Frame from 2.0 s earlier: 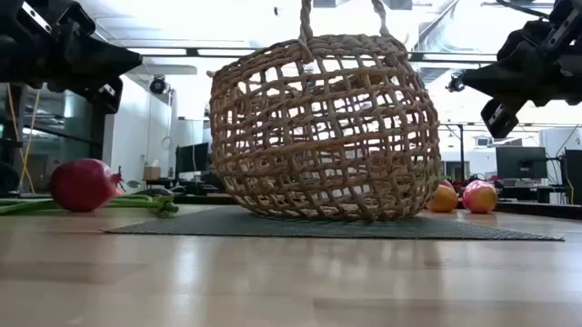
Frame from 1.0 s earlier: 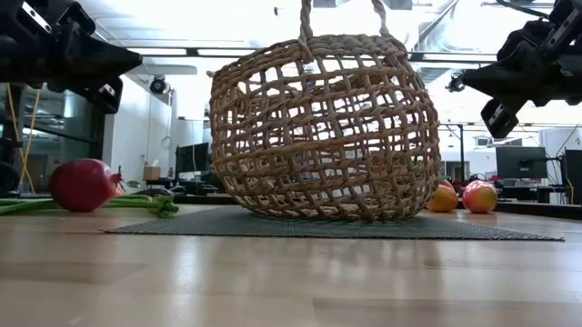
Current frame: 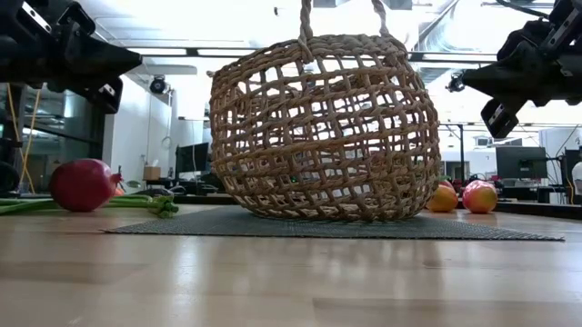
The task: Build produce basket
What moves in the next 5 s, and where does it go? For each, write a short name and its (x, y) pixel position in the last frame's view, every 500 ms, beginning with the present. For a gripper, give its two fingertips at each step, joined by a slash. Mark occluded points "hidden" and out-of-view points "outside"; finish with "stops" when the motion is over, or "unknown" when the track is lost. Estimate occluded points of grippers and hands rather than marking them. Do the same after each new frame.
robot's left gripper: (140, 60)/(140, 60) (140, 60)/(140, 60) (140, 60)/(140, 60) (140, 60)/(140, 60) (140, 60)/(140, 60) (140, 60)/(140, 60) (140, 60)/(140, 60) (140, 60)/(140, 60) (140, 60)/(140, 60) (140, 60)/(140, 60) outside
robot's right gripper: (461, 81)/(461, 81) (461, 81)/(461, 81) (461, 81)/(461, 81) (461, 81)/(461, 81) (461, 81)/(461, 81) (461, 81)/(461, 81) (461, 81)/(461, 81) (463, 20)/(462, 20) outside (429, 14)/(429, 14) outside

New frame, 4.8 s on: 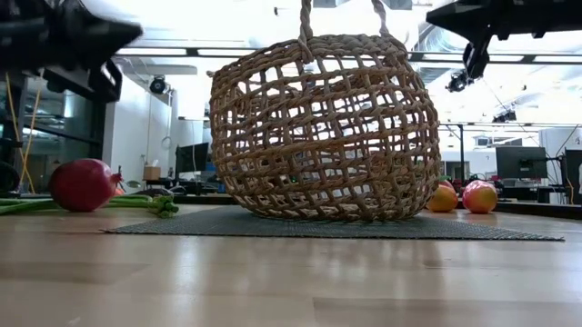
red-yellow fruit: (479, 197) (479, 197) (479, 197) (479, 197) (479, 197) (479, 197) (482, 197) (486, 197) (489, 197) (457, 130) (425, 64)
robot's left gripper: (142, 29)/(142, 28) outside outside outside stops
robot's right gripper: (425, 17)/(425, 18) outside (417, 38)/(417, 38) (448, 83)/(456, 86) (452, 138)/(495, 139) (463, 179)/(509, 174) (458, 196)/(501, 197) (465, 196)/(502, 197) (476, 197)/(501, 196) (457, 149)/(479, 153) (418, 64)/(431, 79)

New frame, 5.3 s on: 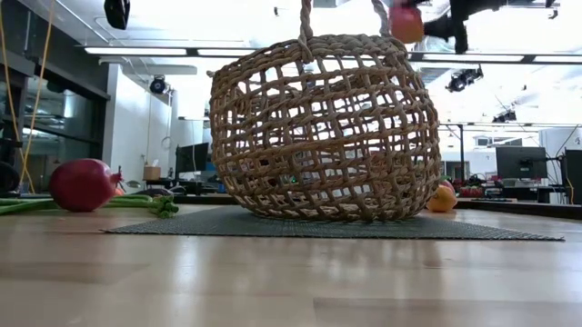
red-yellow fruit: (406, 24) hidden hidden hidden (286, 83) (288, 109) (294, 150) (298, 161) (295, 177) (289, 181) (284, 186)
robot's right gripper: (402, 7)/(406, 28) outside/(399, 9) outside outside (251, 35)/(274, 54) (267, 107)/(292, 115) (280, 148)/(305, 150) (284, 158)/(308, 160) (274, 174)/(302, 176) (271, 173)/(304, 176) (277, 124)/(308, 132)

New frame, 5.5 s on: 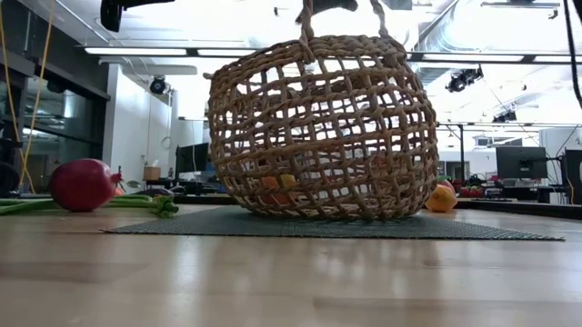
robot's right gripper: outside/(299, 23) outside outside outside outside outside outside outside/(435, 7) outside stops

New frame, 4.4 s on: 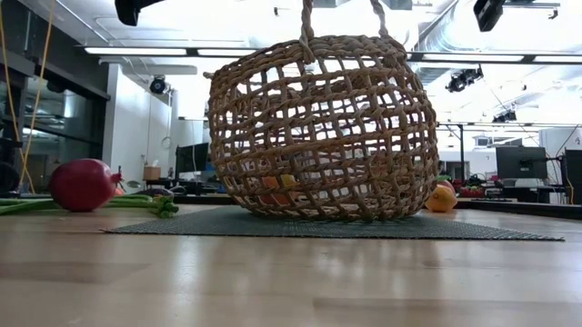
dark red pomegranate: (83, 185) (83, 185) (83, 185) (83, 185) (83, 185) (83, 185) (83, 185) (80, 185) (82, 185) (79, 185) (112, 125)
robot's left gripper: outside outside (191, 0)/outside outside (184, 33)/(199, 5) (109, 111)/(129, 103) (89, 159)/(113, 162) (83, 176)/(105, 181) (81, 182)/(103, 188) (76, 187)/(96, 195) (117, 129)/(137, 125)

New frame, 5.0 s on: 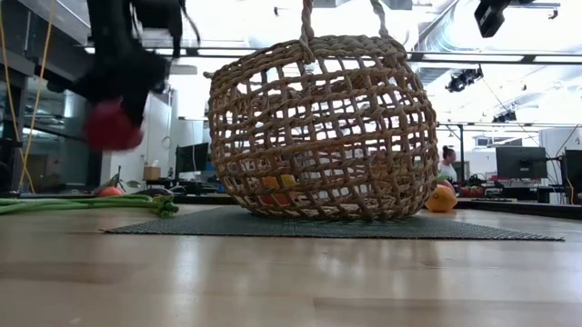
dark red pomegranate: (112, 125) hidden hidden (233, 1) (289, 50) (338, 95) (346, 140) (342, 165) (344, 171) (347, 176) (356, 178)
robot's left gripper: (117, 129)/(137, 125) outside outside outside (298, 60)/(320, 21) (331, 111)/(360, 76) (335, 159)/(368, 135) (327, 174)/(360, 157) (332, 170)/(364, 152) (330, 169)/(364, 151) (350, 150)/(381, 120)

